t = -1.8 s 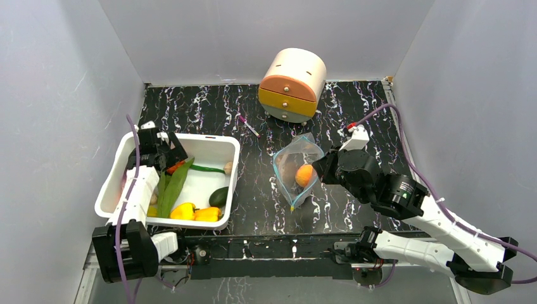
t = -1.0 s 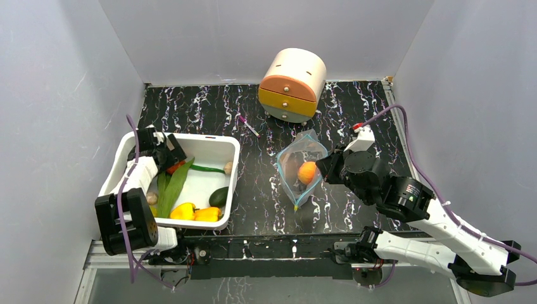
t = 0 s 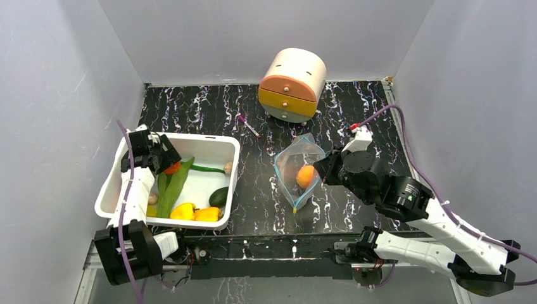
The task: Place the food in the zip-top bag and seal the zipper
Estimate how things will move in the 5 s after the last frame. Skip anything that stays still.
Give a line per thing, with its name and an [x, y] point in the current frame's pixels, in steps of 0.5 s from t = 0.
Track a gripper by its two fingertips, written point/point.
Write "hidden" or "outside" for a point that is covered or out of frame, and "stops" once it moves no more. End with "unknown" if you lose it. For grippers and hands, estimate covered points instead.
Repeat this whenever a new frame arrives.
clear zip-top bag with blue zipper: [299, 170] [293, 174] [284, 172] [276, 170] [271, 168] [270, 167] [272, 167] stops
orange peach: [305, 176] [301, 180] [292, 180] stops
small red-orange pumpkin: [172, 165] [178, 154] [200, 150] [220, 145] [242, 147] [258, 154] [260, 156] [269, 176] [274, 182] stops
robot's left gripper: [161, 168]/[177, 158] [168, 157]/[184, 148] [194, 150]/[209, 145] [217, 147]/[227, 147] [241, 145]/[245, 148] [259, 158]/[267, 161] [253, 157]/[264, 159] [251, 155]/[264, 159] [245, 147]/[260, 152] [219, 140]/[241, 143] [205, 141]/[229, 141]
robot's right gripper: [315, 164]/[315, 164] [309, 166]/[309, 166] [300, 163]/[300, 163] [289, 162]/[289, 162] [280, 158]/[280, 158] [278, 156]/[278, 156] [279, 155]/[279, 155] [279, 156]/[279, 156] [282, 156]/[282, 156] [287, 159]/[287, 159] [291, 159]/[291, 159]

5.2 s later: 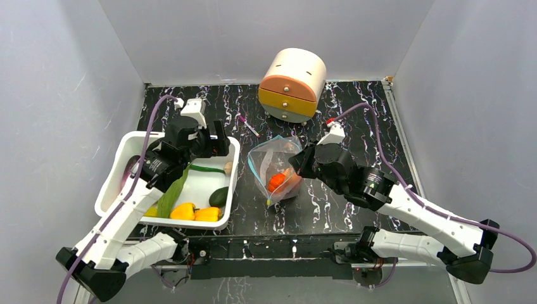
clear zip-top bag with blue zipper: [275, 170] [277, 170] [279, 170] [280, 171] [281, 172] [279, 174] [281, 173] [284, 173] [287, 171] stops
orange peach: [289, 178] [291, 177] [290, 174] [294, 177] [294, 177] [292, 179] [293, 178] [295, 177] [298, 175] stops
small red-orange pumpkin: [278, 183] [279, 184] [280, 183] [282, 184] [283, 185] [281, 188] [283, 188] [286, 187] [288, 185] stops
robot's left gripper: [204, 141]/[228, 141] [174, 146]/[197, 140] [164, 169]/[184, 157] [158, 183]/[177, 168] [160, 181]/[177, 170] [129, 167]/[150, 162] [124, 167]/[144, 167] [126, 168]/[142, 169] [126, 167]/[139, 169] [129, 167]/[138, 168] [135, 155]/[145, 154]
robot's right gripper: [291, 159]/[291, 159] [293, 160]/[293, 160] [295, 160]/[295, 160] [297, 161]/[297, 161] [297, 162]/[297, 162] [294, 164]/[294, 164] [298, 163]/[298, 163] [301, 162]/[301, 162] [304, 159]/[304, 159] stops

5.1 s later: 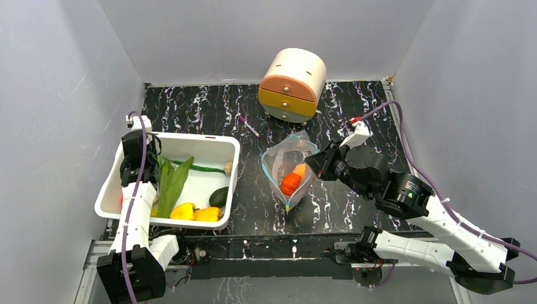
clear zip-top bag with blue zipper: [289, 169] [286, 171] [279, 173] [270, 172] [263, 173] [262, 174] [265, 175] [267, 175] [268, 175] [268, 173] [270, 171]
orange peach: [300, 173] [297, 177] [293, 180] [285, 181] [276, 183] [269, 183] [275, 186] [280, 188] [282, 187] [283, 185] [286, 182]
small red-orange pumpkin: [290, 184] [286, 186] [281, 188] [271, 187] [263, 189] [258, 188] [260, 190] [263, 192] [265, 193] [267, 191] [271, 189]
purple eggplant: hidden hidden [195, 125] [214, 126] [224, 134] [254, 146] [263, 156] [263, 164] [262, 169] [264, 168] [268, 167]
robot's left gripper: [132, 155]/[142, 153] [152, 145]/[162, 143] [182, 120]/[191, 120] [215, 116]/[220, 120] [226, 125]/[229, 131] [261, 142]/[262, 151] [266, 151]/[269, 161] [265, 148]/[269, 165] [253, 143]/[261, 159] [240, 147]/[250, 154] [260, 157]/[260, 157]
robot's right gripper: [307, 159]/[307, 159] [302, 164]/[302, 164] [292, 164]/[292, 164] [283, 160]/[283, 160] [277, 162]/[277, 162] stops

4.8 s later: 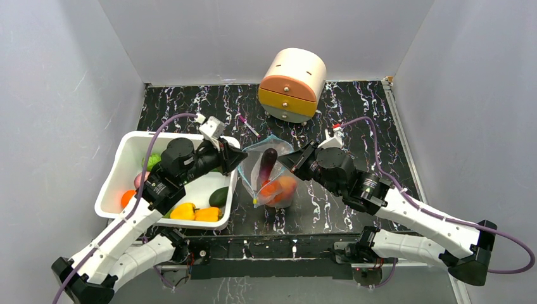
clear zip-top bag with blue zipper: [268, 172] [272, 167] [274, 163] [274, 165] [277, 169] [282, 171] [284, 168] [290, 168] [294, 166] stops
orange peach: [286, 184] [284, 177] [282, 170] [285, 175] [291, 181] [300, 183] [295, 174] [300, 172] [307, 172] stops
small red-orange pumpkin: [270, 191] [273, 185] [274, 179] [274, 184] [279, 190] [288, 192] [286, 186] [292, 184] [296, 182] stops
purple eggplant: [266, 169] [273, 163] [279, 157] [278, 162] [280, 167] [286, 168] [287, 163] [292, 162] [296, 159] stops
robot's left gripper: [247, 153]/[248, 153] [262, 154]/[262, 154] [255, 147]/[255, 147] [260, 149]/[262, 150] [238, 142]/[254, 148] [208, 142]/[226, 144] [180, 147]/[198, 148] [153, 152]/[172, 153] [138, 156]/[158, 153] [139, 160]/[160, 157] [143, 165]/[162, 162]
robot's right gripper: [280, 158]/[280, 158] [279, 157]/[279, 157] [296, 153]/[296, 153] [285, 160]/[285, 160] [291, 159]/[291, 159] [296, 159]/[296, 159] [301, 157]/[301, 157] [304, 159]/[304, 159] [310, 157]/[310, 157] [311, 152]/[311, 152] [311, 152]/[311, 152]

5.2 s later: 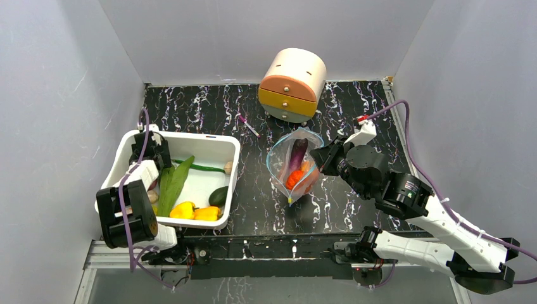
clear zip-top bag with blue zipper: [295, 165] [293, 168] [290, 171] [286, 171] [283, 170] [280, 169] [276, 169] [279, 171] stops
orange peach: [308, 170] [307, 175] [305, 179] [302, 181] [299, 182] [298, 180] [293, 180] [295, 183] stops
small red-orange pumpkin: [296, 181] [295, 184] [293, 187] [290, 189] [288, 190] [285, 189] [280, 188] [280, 190] stops
purple eggplant: [297, 158] [295, 161] [293, 165] [290, 166] [287, 167] [284, 166] [280, 165] [281, 168] hidden hidden [285, 171]
bumpy round green fruit: hidden hidden hidden hidden [204, 126] [229, 134] [257, 149] [269, 156] [275, 160] [282, 167] [286, 171]
robot's left gripper: [145, 164]/[162, 162] [143, 157]/[159, 153] [150, 156]/[166, 151] [169, 141]/[185, 138] [203, 129]/[214, 131] [230, 137]/[238, 142] [260, 154]/[266, 162] [265, 157]/[275, 165] [264, 155]/[276, 164] [262, 153]/[277, 164] [248, 142]/[268, 153]
robot's right gripper: [312, 151]/[312, 151] [310, 153]/[310, 153] [306, 159]/[306, 159] [303, 158]/[303, 158] [296, 157]/[296, 157] [291, 156]/[291, 156] [289, 156]/[289, 156] [288, 155]/[288, 155] [289, 156]/[289, 156] [289, 157]/[289, 157] [292, 158]/[292, 158]

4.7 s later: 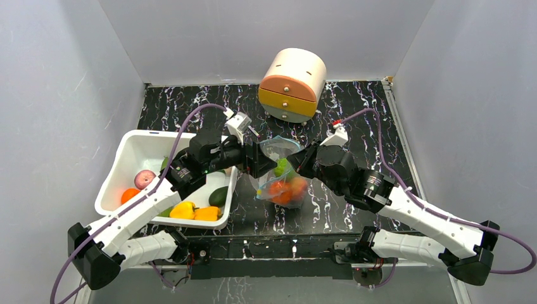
small red-orange pumpkin: [279, 192] [280, 193] [283, 196] [286, 195] stops
purple eggplant: hidden [285, 171] [286, 171] [289, 170] [293, 168] [295, 167] [294, 165] [291, 165] stops
bumpy round green fruit: [282, 168] [288, 172] [289, 173] [292, 173] [295, 171] [297, 170] [297, 169] [294, 168] stops
robot's left gripper: [262, 153]/[277, 164] [247, 142]/[268, 152] [223, 139]/[249, 144] [193, 143]/[210, 138] [167, 160]/[184, 151] [146, 173]/[163, 158] [133, 181]/[151, 163] [139, 183]/[153, 170] [146, 175]/[151, 171] [142, 170]/[152, 162] [136, 176]/[152, 164]
robot's right gripper: [289, 157]/[289, 157] [293, 158]/[293, 158] [296, 161]/[296, 161] [299, 162]/[299, 162] [304, 161]/[304, 161] [306, 161]/[306, 161] [303, 158]/[303, 158] stops

